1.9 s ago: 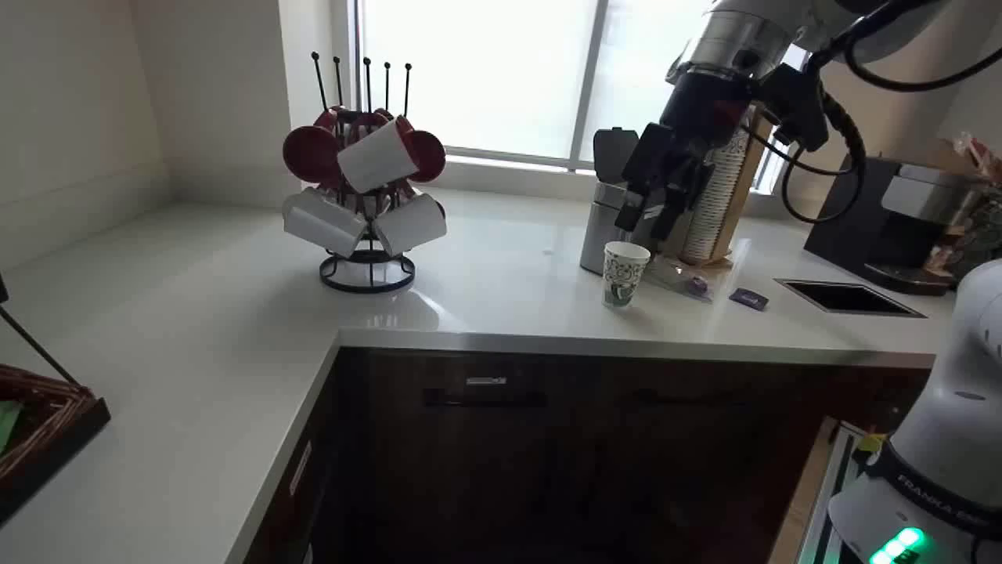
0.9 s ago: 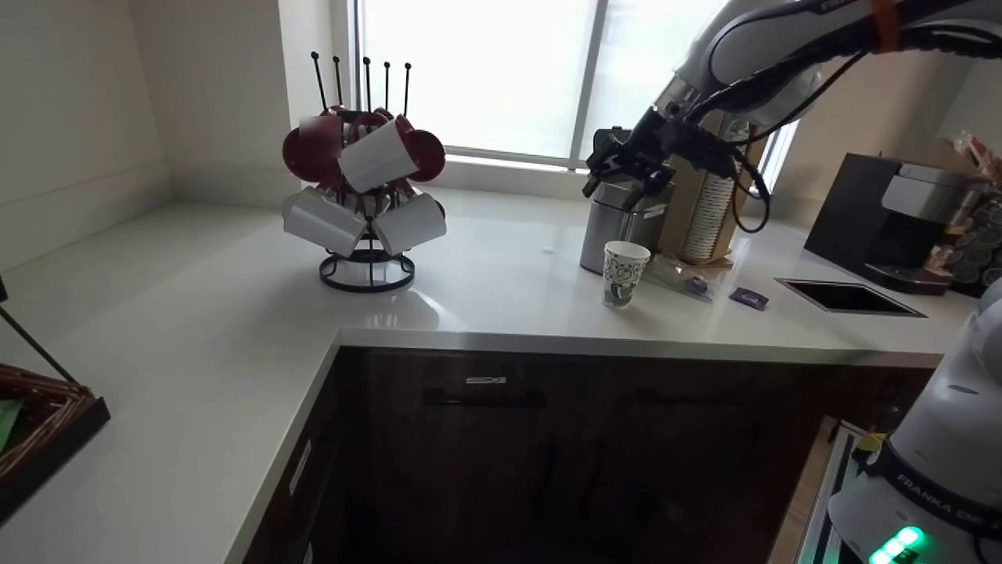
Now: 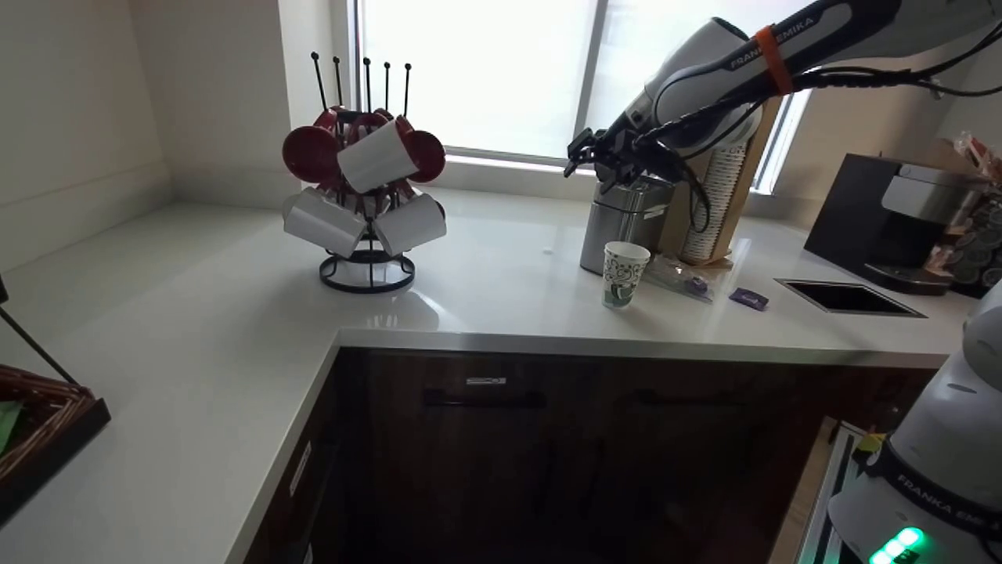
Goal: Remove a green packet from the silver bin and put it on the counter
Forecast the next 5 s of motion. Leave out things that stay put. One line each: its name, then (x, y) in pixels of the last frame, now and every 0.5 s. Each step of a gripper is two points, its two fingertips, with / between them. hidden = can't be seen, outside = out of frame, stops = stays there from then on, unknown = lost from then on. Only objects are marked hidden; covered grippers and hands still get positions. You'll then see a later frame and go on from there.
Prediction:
gripper: (600, 191)/(567, 176) (600, 192)/(567, 177) (600, 192)/(567, 177) (606, 199)/(571, 183) (645, 173)/(608, 157) (677, 167)/(645, 156) (684, 178)/(655, 171) (674, 182)/(646, 178) stops

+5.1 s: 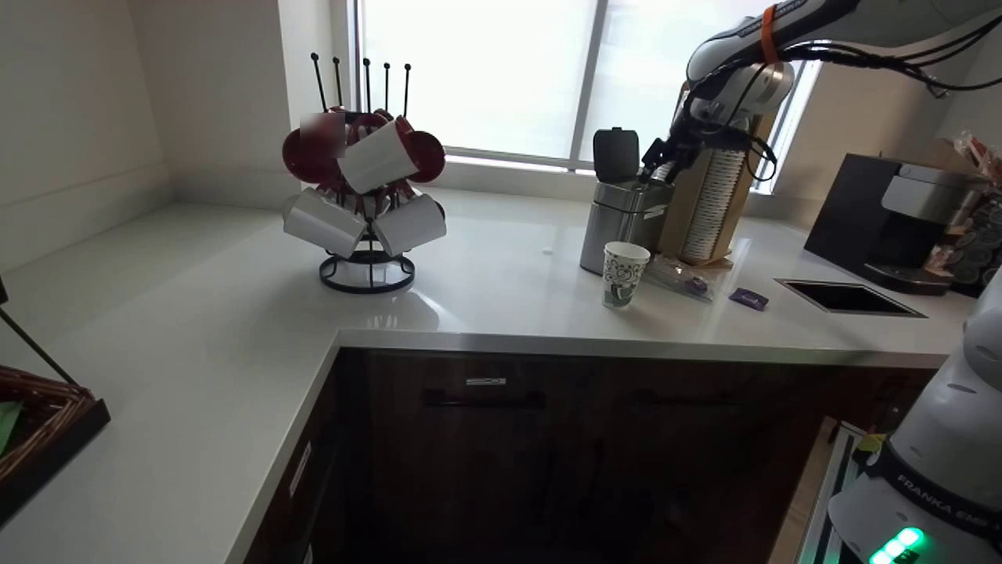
gripper: (667, 182)/(644, 183) (654, 186)/(633, 189) (634, 193)/(614, 197) (628, 201)/(609, 205) (629, 205)/(610, 209) (627, 210)/(608, 214) (624, 213)/(606, 217) (622, 218)/(604, 222) (621, 220)/(603, 224) (617, 227)/(603, 231) (611, 232)/(607, 233)

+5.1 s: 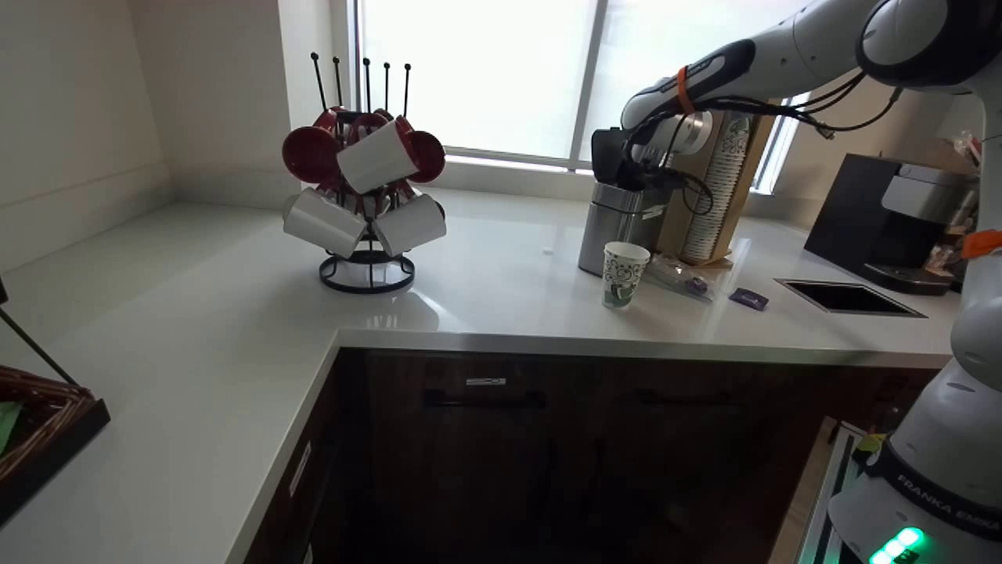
gripper: (610, 232)/(607, 233) (610, 225)/(609, 225) (618, 203)/(617, 203) (632, 178)/(632, 178) (642, 167)/(642, 167) (648, 180)/(635, 180) (646, 191)/(625, 190) (639, 199)/(619, 197) (640, 203)/(620, 201) (637, 203)/(617, 202) (622, 205)/(602, 205)

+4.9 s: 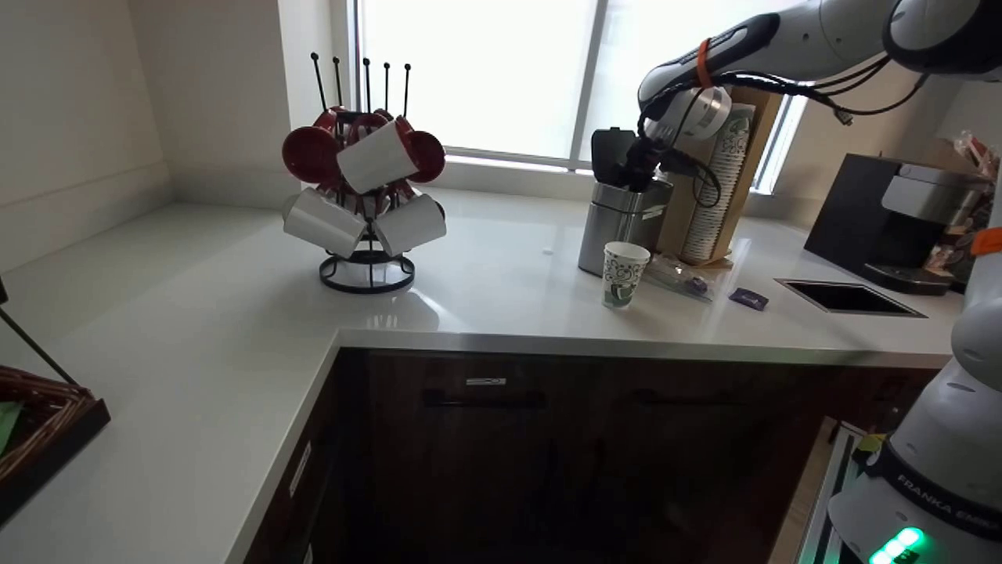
gripper: (623, 205)/(604, 205) (620, 207)/(600, 206) (617, 215)/(598, 215) (616, 220)/(597, 220) (615, 221)/(596, 221) (613, 221)/(594, 220) (607, 219)/(589, 219) (608, 221)/(589, 221) (619, 229)/(598, 229) stops

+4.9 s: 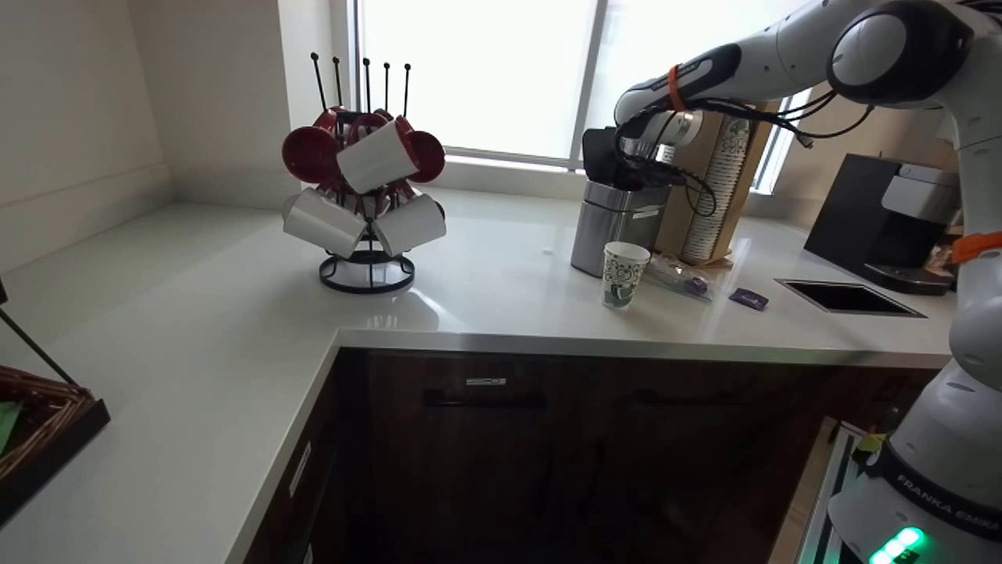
green packet: hidden hidden hidden hidden hidden hidden hidden (647, 169) (661, 163) (676, 175) (685, 208)
gripper: (625, 232)/(603, 232) (628, 233)/(605, 232) (626, 234)/(607, 234) (622, 235)/(613, 235) (621, 233)/(613, 232) (623, 216)/(615, 215) (630, 191)/(622, 190) (644, 174)/(635, 174) (659, 161)/(650, 161) (674, 179)/(666, 179) (682, 203)/(674, 203)

